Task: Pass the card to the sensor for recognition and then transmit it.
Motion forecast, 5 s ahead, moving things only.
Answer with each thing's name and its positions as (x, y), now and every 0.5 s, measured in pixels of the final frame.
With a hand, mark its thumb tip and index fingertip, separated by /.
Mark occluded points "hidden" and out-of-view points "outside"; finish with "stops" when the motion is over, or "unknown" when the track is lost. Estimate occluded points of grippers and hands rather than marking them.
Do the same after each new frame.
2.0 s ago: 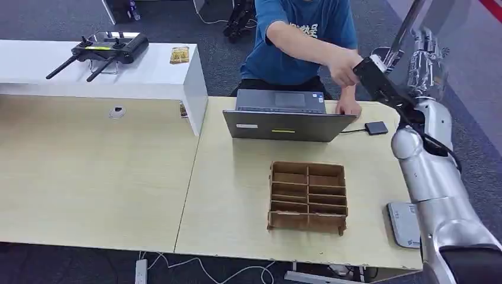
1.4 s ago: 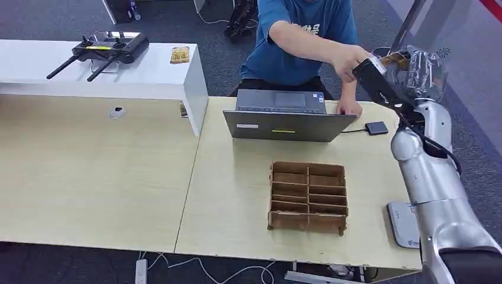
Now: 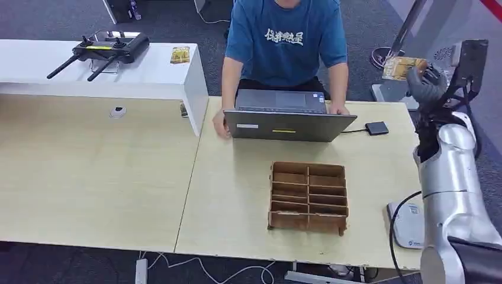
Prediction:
yellow printed card: (405, 68) (427, 102) (449, 135) (464, 164) (463, 185) (456, 201) (451, 211) (448, 219) (443, 218) (440, 219) (432, 221)
robot hand: (413, 69)/(428, 64) (435, 103)/(449, 100) (457, 137)/(470, 136) (472, 166)/(484, 166) (471, 188)/(484, 188) (463, 204)/(476, 204) (458, 214)/(472, 214) (456, 222)/(469, 222) (451, 220)/(465, 220) (447, 221)/(460, 221) (439, 223)/(452, 222)
human hand on the right: (331, 115)/(338, 122) (335, 123)/(339, 130) (339, 130)/(340, 137) (341, 134)/(340, 142) (342, 133)/(341, 140) (343, 132)/(345, 140) stops

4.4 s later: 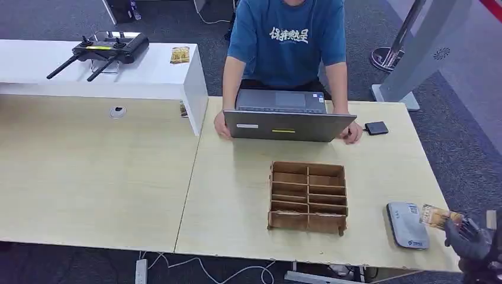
yellow printed card: (442, 218) (433, 221) (428, 221) (423, 221) (417, 220) (425, 203) (440, 187) (447, 164) (414, 121) (378, 89) (346, 56)
robot hand: (449, 220)/(462, 220) (440, 224)/(453, 223) (434, 222)/(447, 220) (429, 220)/(440, 218) (423, 219)/(434, 215) (431, 204)/(442, 201) (445, 190)/(458, 188) (455, 169)/(470, 164) (416, 122)/(434, 118) (382, 88)/(398, 83) (350, 56)/(365, 47)
human hand on the left: (227, 128)/(230, 139) (227, 128)/(230, 139) (227, 128)/(230, 139) (227, 128)/(229, 139) (227, 128)/(229, 139) (227, 128)/(229, 139) (227, 128)/(229, 139) (227, 128)/(229, 139) (239, 118)/(241, 129) (303, 69)/(300, 84) (329, 47)/(327, 59)

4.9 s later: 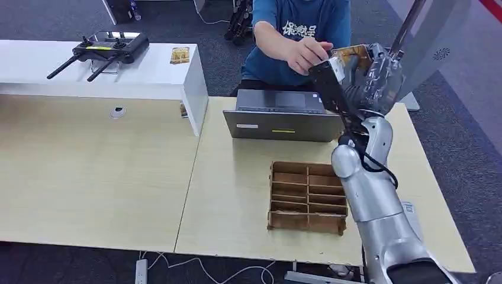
yellow printed card: (351, 57) (329, 51) (304, 49) (228, 39) (181, 45) (179, 55) stops
robot hand: (355, 57)/(370, 49) (329, 52)/(344, 41) (325, 59)/(344, 27) (323, 62)/(344, 21) (318, 64)/(349, 13) (323, 69)/(362, 13) (339, 89)/(383, 39) (354, 115)/(403, 71) (366, 138)/(416, 99) (368, 159)/(415, 121) (370, 179)/(414, 142)
human hand on the left: (332, 46)/(329, 59) (318, 49)/(318, 57) (295, 42)/(294, 53) (223, 30)/(219, 40) (178, 38)/(170, 41) (211, 71)/(205, 76) (230, 112)/(230, 122) (228, 130)/(231, 140) stops
human hand on the right: (339, 135)/(345, 143) outside outside outside outside outside (339, 133)/(339, 141) (338, 134)/(337, 142) stops

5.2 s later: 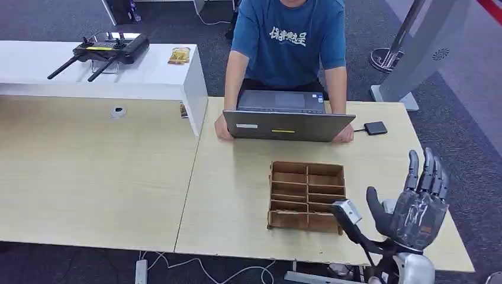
robot hand: (371, 187)/(413, 151) (358, 199)/(389, 159) (345, 210)/(364, 168) (349, 214)/(368, 171) (350, 218)/(369, 175) (340, 224)/(356, 182) (329, 231)/(343, 188) (320, 221)/(330, 178) (318, 218)/(328, 177) (328, 234)/(337, 191) (331, 232)/(340, 188)

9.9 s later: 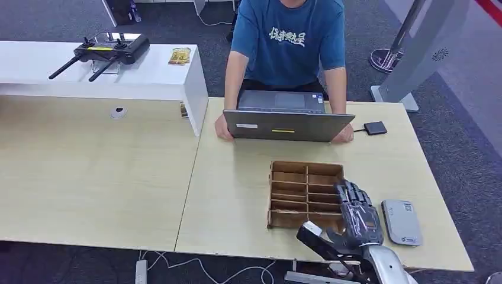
pale brown card: (327, 216) (327, 216) (327, 216) (327, 215) (326, 213) (324, 206) (323, 205) (323, 205) (323, 205) (324, 213) hidden
robot hand: (329, 231)/(338, 186) (330, 230)/(340, 185) (330, 230)/(340, 185) (335, 222)/(338, 195) (340, 215)/(337, 206) (335, 221)/(341, 190) (334, 231)/(340, 185) (323, 234)/(329, 189) (318, 232)/(325, 189) (322, 219)/(321, 208) (320, 227)/(326, 184)

